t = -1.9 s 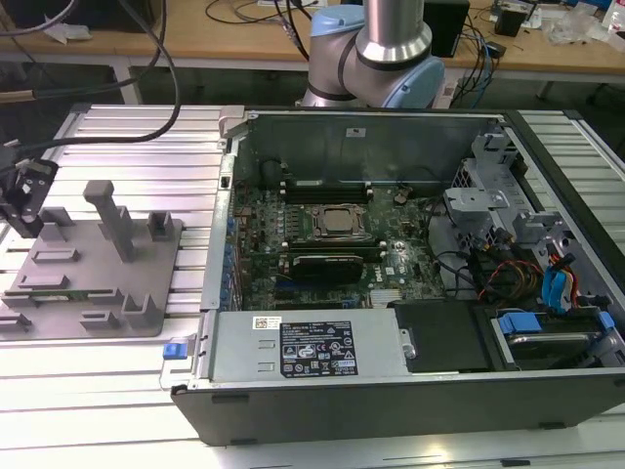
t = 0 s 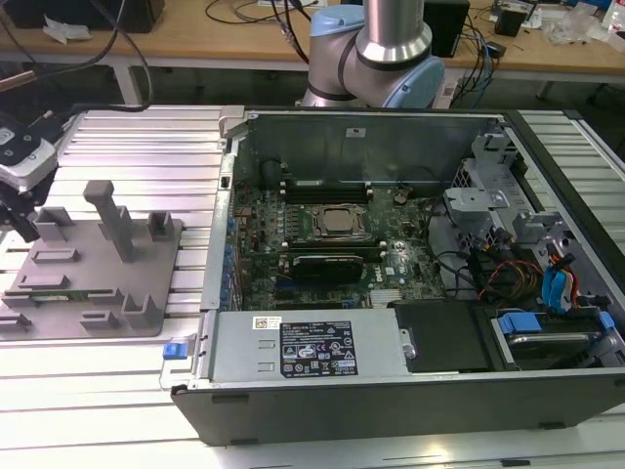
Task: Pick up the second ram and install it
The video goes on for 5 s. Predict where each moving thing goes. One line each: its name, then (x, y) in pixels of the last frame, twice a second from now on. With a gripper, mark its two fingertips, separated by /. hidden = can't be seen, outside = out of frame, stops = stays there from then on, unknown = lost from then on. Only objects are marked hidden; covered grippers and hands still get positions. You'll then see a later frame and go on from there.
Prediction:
gripper: (12, 251)/(12, 251) (11, 253)/(11, 253) (10, 255)/(10, 255) (10, 256)/(10, 256) (10, 257)/(10, 257) (10, 261)/(10, 261) (11, 263)/(11, 263) (15, 268)/(15, 268) (17, 271)/(17, 271) (20, 275)/(20, 275) (22, 278)/(22, 278)

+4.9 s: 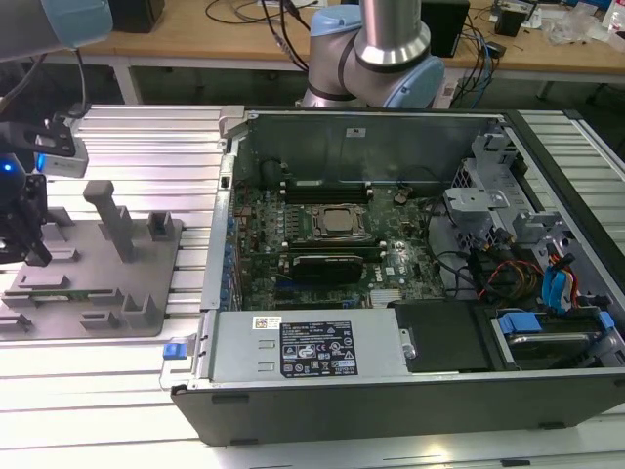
gripper: (21, 277)/(21, 277) (23, 282)/(23, 282) (26, 287)/(26, 287) (29, 292)/(29, 292) (30, 296)/(30, 296) (29, 300)/(29, 300) (29, 302)/(29, 302) (32, 296)/(27, 308) (34, 297)/(27, 314) stops

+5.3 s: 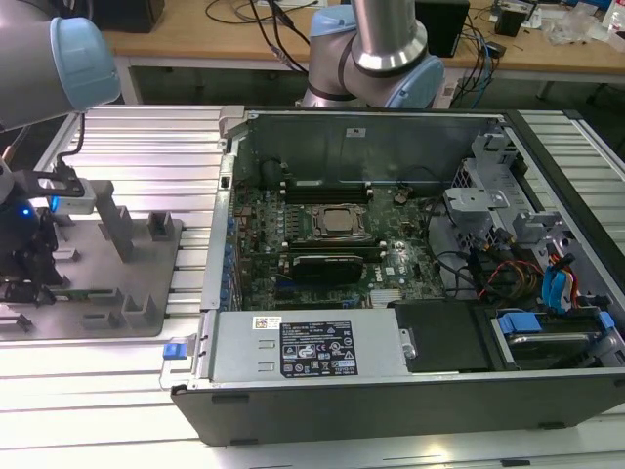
green RAM stick: (60, 295) (60, 295) (60, 294) (59, 294) (59, 293) (55, 289) (51, 284) (46, 278) (41, 270) (35, 263) (29, 255)
gripper: (33, 300)/(27, 318) (31, 306)/(29, 312) (30, 309)/(30, 309) (30, 309)/(30, 309) (30, 309)/(30, 309) (26, 304)/(26, 304) (21, 298)/(21, 298) (14, 290)/(14, 290) (8, 283)/(8, 283) (1, 274)/(1, 274) outside

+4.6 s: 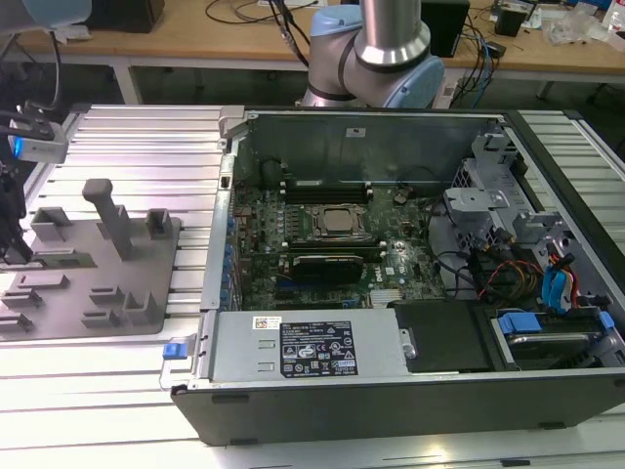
green RAM stick: (34, 262) (27, 253) (20, 243) (13, 233) (7, 226) (3, 220) (2, 214) (1, 208) (0, 201) (0, 192) (0, 184)

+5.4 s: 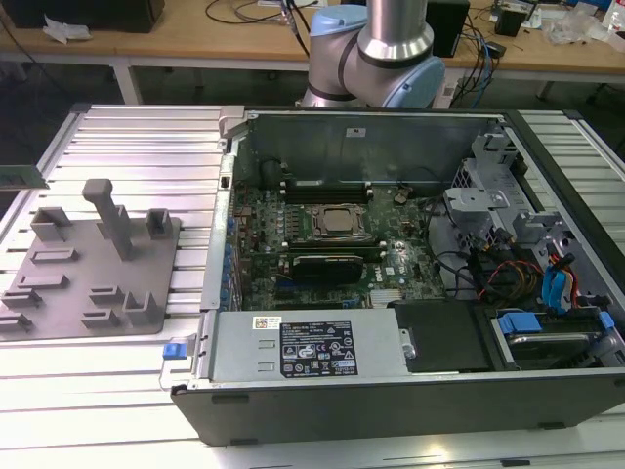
green RAM stick: (0, 178) (0, 172) (0, 167) (0, 165) (0, 163) (0, 160) (4, 160) (10, 160) (21, 160) (31, 160) (44, 160)
gripper: outside outside outside outside outside outside outside outside outside (0, 168)/(0, 168) (17, 169)/(17, 169)

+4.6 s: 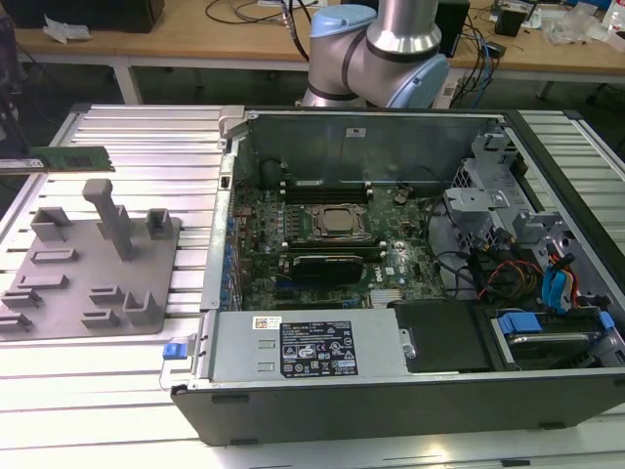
green RAM stick: (31, 160) (48, 160) (64, 160) (81, 160) (97, 160) (119, 160) (141, 160) (170, 160) (191, 160) (218, 160) (245, 160)
gripper: (3, 169)/(3, 169) (19, 169)/(19, 169) (33, 169)/(33, 169) (52, 169)/(52, 169) (69, 169)/(69, 169) (95, 169)/(95, 169) (119, 170)/(119, 170) (146, 170)/(146, 170) (166, 170)/(166, 170) (198, 171)/(198, 171) (227, 171)/(227, 171)

